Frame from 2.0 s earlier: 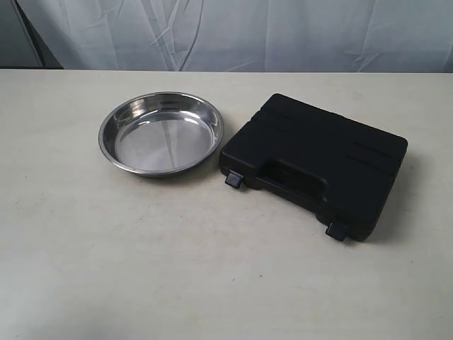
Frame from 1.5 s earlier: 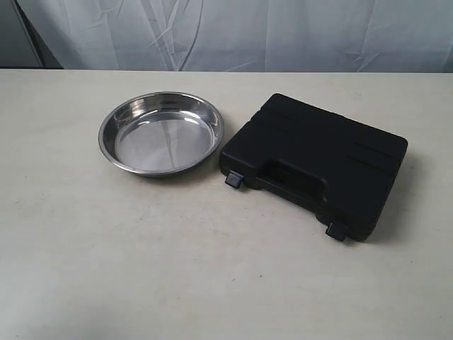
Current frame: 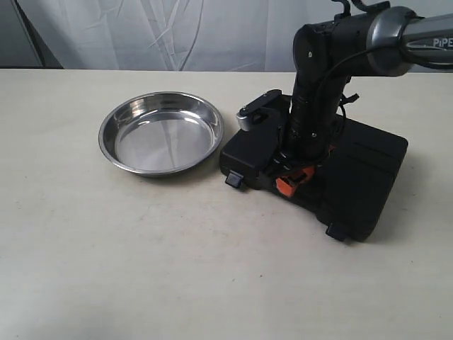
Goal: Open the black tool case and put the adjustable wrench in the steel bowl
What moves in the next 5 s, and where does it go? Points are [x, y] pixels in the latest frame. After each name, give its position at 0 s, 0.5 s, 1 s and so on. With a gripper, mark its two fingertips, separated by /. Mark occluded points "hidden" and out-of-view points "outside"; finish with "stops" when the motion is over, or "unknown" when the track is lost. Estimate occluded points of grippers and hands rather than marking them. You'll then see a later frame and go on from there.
black tool case: [314, 164] [315, 164] [317, 164] [330, 159] [352, 148] [370, 143] [368, 157] stops
robot's right gripper: [283, 195]/[300, 179] [286, 201]/[297, 192] [287, 180]/[295, 173] [329, 116]/[338, 107] [394, 49]/[402, 42] [450, 11]/[450, 10] [309, 121]/[319, 117] [332, 187]/[332, 186] [422, 146]/[422, 146] [328, 138]/[328, 138] [370, 143]/[370, 143]

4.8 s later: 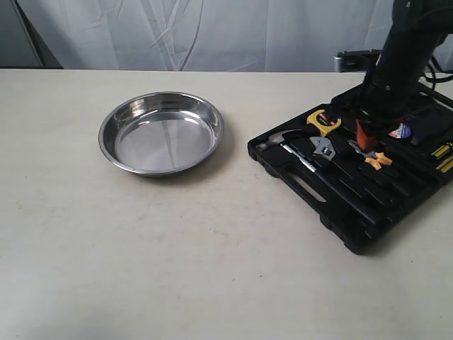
adjustable wrench with black handle: [350, 171] [350, 171] [350, 171] [350, 171] [350, 171] [351, 172] [352, 174] [351, 161] [286, 118] [180, 85] [171, 116]
robot's right gripper: [358, 143]/[359, 143] [339, 152]/[342, 151] [330, 162]/[355, 156] [331, 169]/[355, 163] [332, 176]/[351, 172] [331, 177]/[350, 173] [346, 160]/[349, 159] [344, 145]/[347, 144] [283, 94]/[286, 94] [174, 73]/[176, 73] [172, 109]/[175, 110]

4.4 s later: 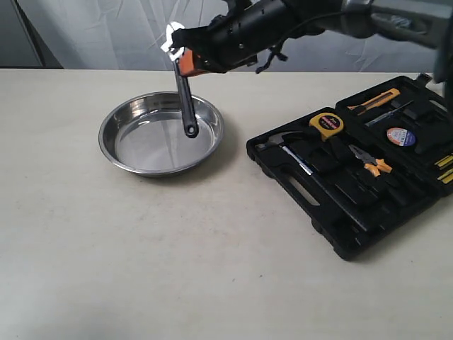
adjustable wrench with black handle: [182, 79] [173, 110] [164, 132] [160, 138] stops
robot's right gripper: [183, 68]/[186, 68] [172, 103]/[174, 104] [174, 117]/[182, 121] [166, 98]/[183, 108] [226, 71]/[226, 71] [332, 102]/[332, 102] [412, 202]/[412, 202] outside outside stops

